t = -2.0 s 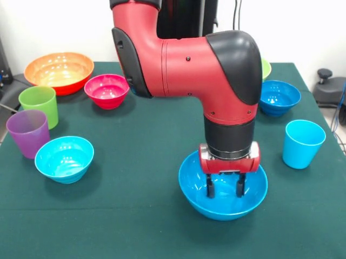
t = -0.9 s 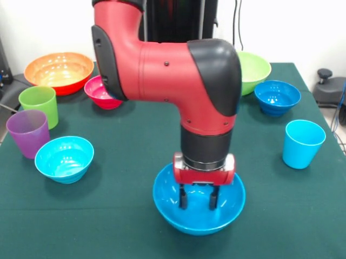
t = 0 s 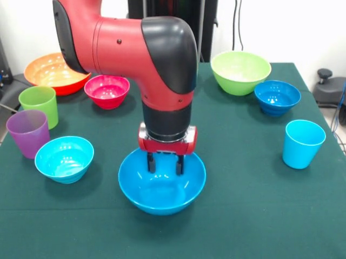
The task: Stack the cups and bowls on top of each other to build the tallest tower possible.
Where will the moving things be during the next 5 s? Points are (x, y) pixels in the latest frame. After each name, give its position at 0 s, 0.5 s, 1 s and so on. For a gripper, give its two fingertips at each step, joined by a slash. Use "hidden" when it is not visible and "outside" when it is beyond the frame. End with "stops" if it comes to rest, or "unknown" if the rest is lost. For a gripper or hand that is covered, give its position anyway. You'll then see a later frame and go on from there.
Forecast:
large blue bowl: (162, 180) (165, 166) (166, 162) stops
gripper: (178, 168)/(158, 167) (180, 157)/(161, 156) (182, 149)/(163, 147) (203, 126)/(181, 124) (224, 114)/(199, 113) (234, 100)/(211, 100) (231, 78)/(209, 78) (216, 55)/(197, 54) (221, 51)/(202, 50) (227, 57)/(210, 56) (213, 69)/(196, 69)

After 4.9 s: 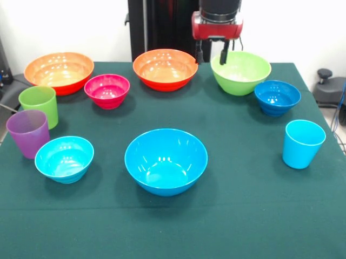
large green bowl: (241, 73) (241, 73) (241, 73) (241, 73) (241, 73) (242, 72) (245, 70) (246, 70) (249, 67) stops
gripper: (220, 65)/(202, 64) (209, 74)/(192, 73) (213, 73)/(196, 72) (216, 61)/(199, 60) (223, 63)/(206, 63) (237, 75)/(221, 75) (235, 78)/(220, 78) (232, 68)/(219, 69) (228, 65)/(224, 66) (227, 65)/(225, 65) (227, 61)/(227, 61)

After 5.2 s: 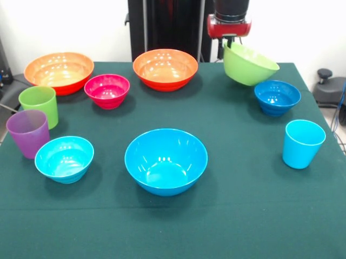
large green bowl: (249, 64) (250, 65) (261, 71) (267, 74) (257, 74) (240, 82) (229, 84) (221, 88) (207, 110) (186, 135) (177, 134)
gripper: (225, 56)/(225, 56) (226, 58)/(226, 58) (233, 65)/(233, 65) (234, 67)/(234, 67) (221, 69)/(221, 69) (205, 76)/(205, 76) (196, 76)/(196, 76) (186, 83)/(186, 83) (172, 107)/(172, 107) (155, 127)/(155, 127) (149, 125)/(149, 125)

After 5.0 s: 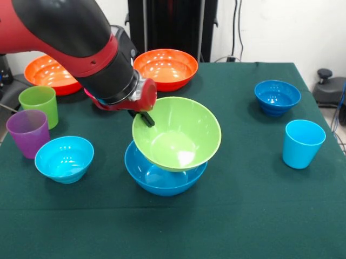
large green bowl: (177, 134) (176, 141) (171, 155) (164, 159) stops
gripper: (149, 125)/(149, 125) (151, 126)/(151, 126) (163, 126)/(145, 126) (160, 124)/(141, 124) (161, 105)/(141, 105) (183, 69)/(160, 71) (217, 73)/(194, 75) (236, 71)/(215, 74) (237, 66)/(217, 69) (255, 75)/(235, 77) (214, 69)/(195, 71)

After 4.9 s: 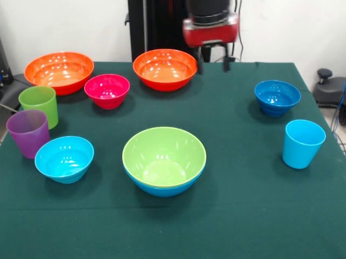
gripper: (224, 70)/(205, 72) (188, 65)/(171, 66) (192, 73)/(176, 75) (180, 75)/(165, 76) (171, 65)/(155, 67) (164, 60)/(146, 61) (155, 70)/(135, 70) (135, 78)/(114, 78) (108, 74)/(89, 73) (120, 67)/(101, 67) (142, 69)/(125, 70)

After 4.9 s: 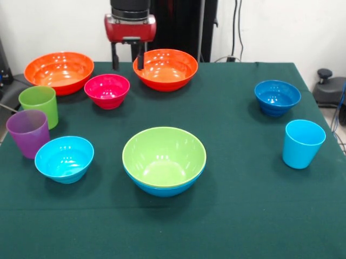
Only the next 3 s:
gripper: (142, 69)/(124, 69) (146, 75)/(129, 76) (133, 75)/(117, 76) (132, 77)/(116, 78) (144, 79)/(129, 81) (143, 82)/(128, 84) (142, 84)/(127, 86)

